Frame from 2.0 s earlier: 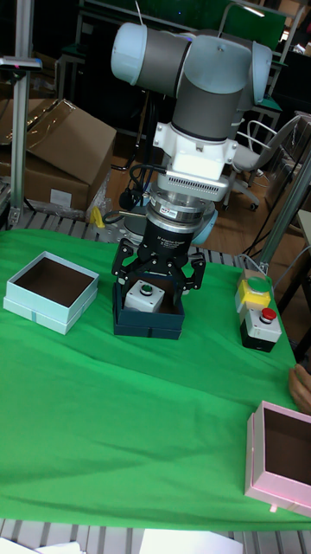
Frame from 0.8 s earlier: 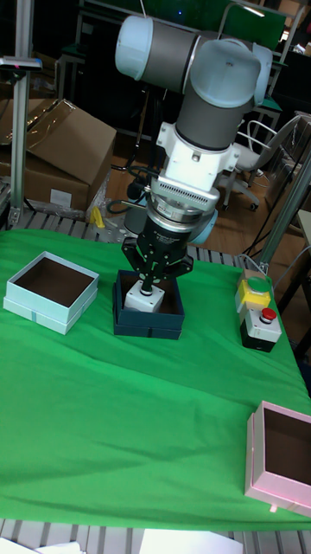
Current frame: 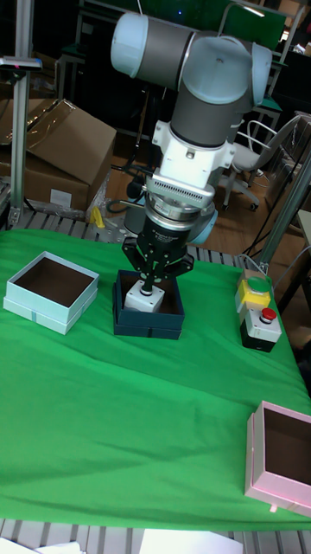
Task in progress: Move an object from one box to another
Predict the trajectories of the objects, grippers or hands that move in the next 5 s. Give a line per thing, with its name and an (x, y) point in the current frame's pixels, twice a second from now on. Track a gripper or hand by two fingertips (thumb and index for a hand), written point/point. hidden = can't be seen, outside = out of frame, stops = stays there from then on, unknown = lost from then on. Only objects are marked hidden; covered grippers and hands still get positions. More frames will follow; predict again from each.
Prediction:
white switch box with green button: (144, 301) (144, 301) (142, 309) (140, 324) (135, 350) (131, 376) (118, 397) (115, 403) (112, 410) (112, 408) (113, 406)
dark blue box: (148, 306) (148, 306) (146, 314) (143, 330) (139, 357) (135, 383) (121, 404) (118, 410) (116, 415) (116, 413) (117, 411)
light blue box: (52, 292) (52, 292) (52, 292) (52, 293) (53, 294) (53, 296) (53, 296) (53, 296) (53, 296) (57, 296) (62, 296)
black two-finger gripper: (145, 290)/(150, 291) (144, 288)/(149, 289) (145, 296)/(150, 296) (145, 297)/(152, 298) (141, 295)/(156, 295) (137, 292)/(159, 291) (136, 302)/(156, 299) (138, 305)/(155, 303) (139, 308)/(153, 306) (129, 333)/(153, 329) (119, 363)/(148, 357)
human hand: outside (193, 274)/(182, 249) (173, 283)/(165, 270) (165, 299)/(155, 290) (165, 323)/(147, 314) (164, 347)/(138, 337) (164, 343)/(140, 332) (167, 308)/(149, 299) (170, 273)/(158, 265) (141, 282)/(131, 273) (108, 293)/(100, 282)

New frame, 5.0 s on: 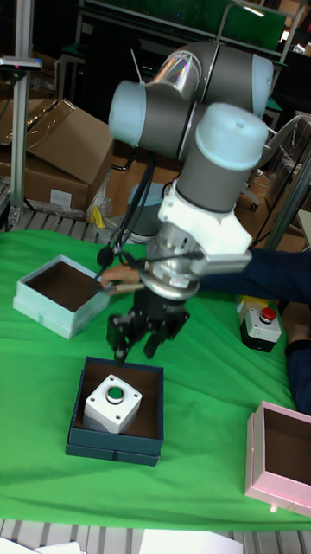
light blue box: (62, 296) (117, 306) (126, 310) stops
black two-finger gripper: (119, 363)/(148, 357) (115, 389)/(144, 374) (109, 399)/(138, 380) (105, 404)/(134, 382) (103, 408)/(131, 384) (101, 411)/(128, 387) (102, 413)/(128, 388) (105, 411)/(130, 386) (106, 407)/(132, 381) (107, 404)/(133, 375) (104, 410)/(131, 380)
human hand: (108, 293)/(100, 282) (182, 284)/(171, 269) (242, 281)/(229, 262) (274, 320)/(267, 307) (287, 335)/(282, 325) stops

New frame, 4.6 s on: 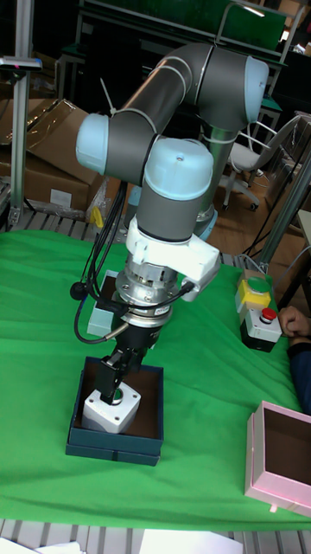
white switch box with green button: (112, 408) (112, 408) (112, 409) (112, 409) (112, 408) (112, 408) (111, 409) (110, 410) (105, 400) (107, 374) (117, 321)
black two-finger gripper: (107, 403)/(133, 374) (103, 412)/(131, 381) (99, 421)/(128, 388) (97, 424)/(127, 391) (97, 418)/(127, 386) (97, 421)/(127, 389) (97, 424)/(127, 391) (95, 427)/(125, 394) (90, 411)/(123, 381) (91, 381)/(127, 355) (101, 322)/(140, 304)

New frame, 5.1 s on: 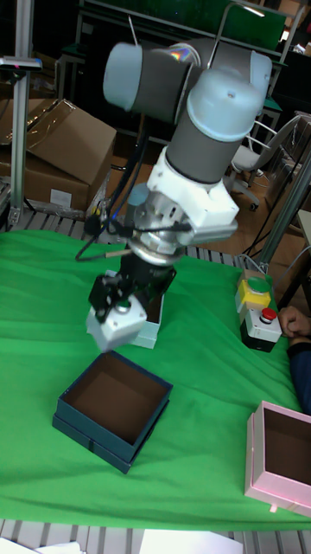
white switch box with green button: (117, 321) (123, 310) (130, 299) (127, 301) (120, 312) (118, 321) (117, 330) (114, 333) (110, 333) stops
light blue box: (126, 310) (125, 314) (124, 319) (124, 323) (124, 328) (122, 332) (121, 336) (120, 338) stops
black two-finger gripper: (101, 322)/(140, 304) (105, 310)/(145, 297) (110, 298)/(150, 290) (108, 300)/(148, 293) (101, 313)/(140, 303) (101, 324)/(138, 311) (100, 335)/(136, 318) (104, 333)/(134, 319) (113, 322)/(133, 314) (136, 322)/(147, 319) (154, 322)/(158, 323)
human hand: (288, 335)/(282, 326) (243, 326)/(232, 318) (199, 317)/(181, 310) (183, 311)/(161, 303) (194, 309)/(169, 297) (231, 318)/(215, 307) (268, 326)/(261, 317) (283, 329)/(279, 321) stops

